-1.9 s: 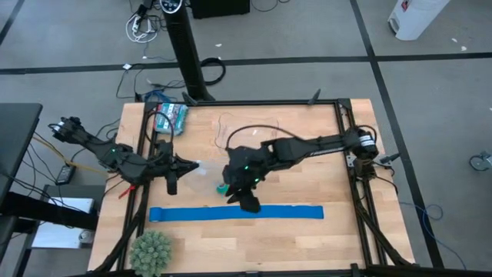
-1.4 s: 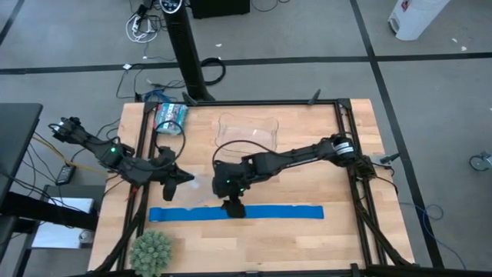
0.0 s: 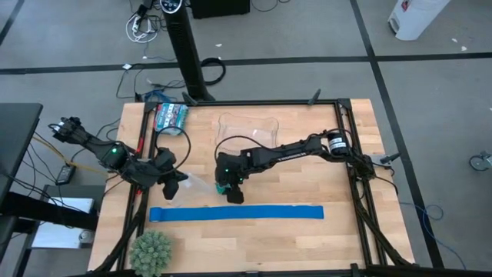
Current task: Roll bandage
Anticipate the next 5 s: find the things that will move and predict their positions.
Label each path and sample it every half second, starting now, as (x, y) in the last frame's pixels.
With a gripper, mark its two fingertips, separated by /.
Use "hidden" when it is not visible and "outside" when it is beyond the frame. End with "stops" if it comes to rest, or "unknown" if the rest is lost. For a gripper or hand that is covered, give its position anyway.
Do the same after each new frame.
teal bandage roll: (222, 188) (224, 186) (224, 186) (224, 186) (233, 167) (238, 148) (242, 133) (239, 134) (233, 141) (233, 141) (235, 133)
clear zip bag: (191, 190) (192, 190) (192, 190) (192, 190) (205, 180) (220, 169) (231, 160) (229, 155) (227, 153) (227, 151) (228, 157)
robot's left gripper: (188, 177)/(188, 177) (188, 177)/(188, 177) (188, 177)/(188, 178) (189, 178)/(189, 178) (198, 167)/(198, 167) (216, 157)/(216, 157) (221, 145)/(221, 145) (220, 142)/(221, 142) (220, 139)/(220, 139) (222, 147)/(222, 147) (223, 150)/(223, 150)
robot's right gripper: (222, 195)/(221, 185) (224, 195)/(223, 185) (231, 194)/(230, 188) (227, 193)/(227, 193) (232, 177)/(232, 177) (246, 146)/(246, 146) (244, 142)/(244, 142) (239, 143)/(239, 143) (233, 150)/(233, 150) (235, 145)/(235, 145) (237, 144)/(237, 144)

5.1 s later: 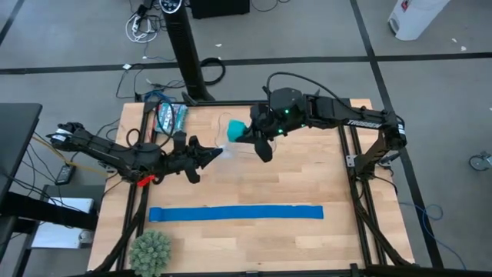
teal bandage roll: (236, 131) (235, 141) (233, 151) (233, 154) (232, 159) (234, 161) (239, 159) stops
robot's right gripper: (237, 140)/(237, 140) (237, 146)/(237, 146) (238, 159)/(238, 159) (235, 160)/(235, 160) (244, 167)/(244, 167) (236, 173)/(235, 170) (246, 165)/(244, 155) (242, 150)/(239, 140) (230, 151)/(229, 141) (223, 151)/(222, 141) (221, 150)/(221, 149)

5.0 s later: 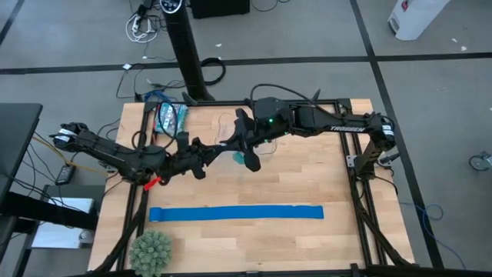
teal bandage roll: (241, 157) (241, 158) (232, 160) (230, 161) (231, 160) (239, 152) (244, 141) (244, 144) (244, 144) (251, 147) (252, 147)
clear zip bag: (233, 156) (233, 157) (229, 158) (230, 158) (232, 157) (237, 150) (244, 139) (250, 140) (252, 142) (255, 145) (255, 147)
robot's left gripper: (226, 146)/(226, 146) (227, 146)/(227, 146) (226, 145)/(226, 145) (225, 144)/(225, 144) (225, 143)/(225, 143) (225, 134)/(225, 134) (234, 122)/(234, 122) (244, 131)/(244, 131) (242, 130)/(242, 130) (251, 127)/(255, 130) (255, 118)/(259, 123)
robot's right gripper: (221, 150)/(221, 149) (225, 147)/(225, 146) (238, 153)/(238, 153) (253, 160)/(253, 160) (257, 162)/(257, 161) (255, 153)/(256, 144) (259, 137)/(261, 128) (262, 134)/(264, 126) (265, 139)/(268, 131) (265, 141)/(268, 132) (270, 145)/(273, 136)

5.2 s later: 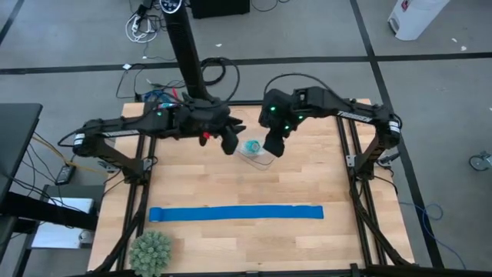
robot's left gripper: (244, 121)/(247, 127) (232, 138)/(235, 142) (223, 148)/(227, 152) (223, 142)/(227, 146) (217, 135)/(219, 137) (220, 159)/(220, 160) (218, 174)/(218, 174) (212, 179)/(212, 179) (207, 183)/(207, 183) stops
robot's right gripper: (266, 148)/(268, 140) (255, 155)/(256, 148) (264, 165)/(264, 159) (264, 153)/(265, 147) (273, 138)/(272, 131) (302, 160)/(301, 155) (313, 165)/(312, 164) (318, 170)/(318, 170) (319, 170)/(319, 170) (318, 170)/(318, 170) (313, 172)/(313, 172)

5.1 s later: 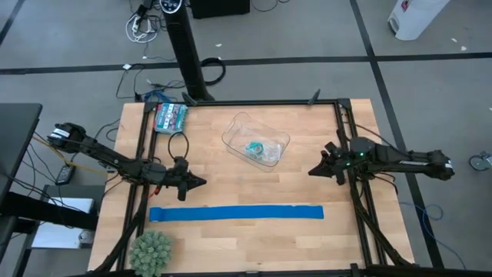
robot's left gripper: (207, 183)/(207, 183) (205, 181)/(205, 182) (196, 179)/(197, 179) (198, 173)/(198, 174) (198, 170)/(199, 171) (197, 168)/(197, 168) stops

